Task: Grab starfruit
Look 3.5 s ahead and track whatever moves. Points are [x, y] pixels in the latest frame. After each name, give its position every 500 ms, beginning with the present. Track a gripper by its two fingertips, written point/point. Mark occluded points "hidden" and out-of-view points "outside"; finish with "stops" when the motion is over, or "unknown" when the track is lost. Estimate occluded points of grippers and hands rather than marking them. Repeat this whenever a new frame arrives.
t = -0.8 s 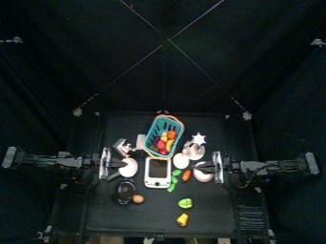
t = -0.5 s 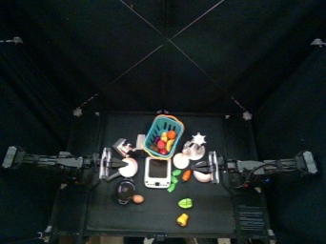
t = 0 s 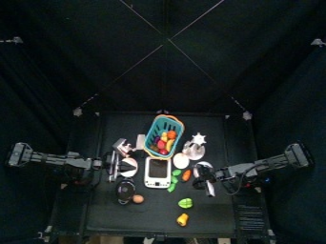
right gripper: [194, 181]/[194, 183] [194, 183]/[194, 185] [189, 184]/[190, 189] [185, 185]/[185, 194] [186, 194]/[185, 204] [186, 197]/[185, 206] stops

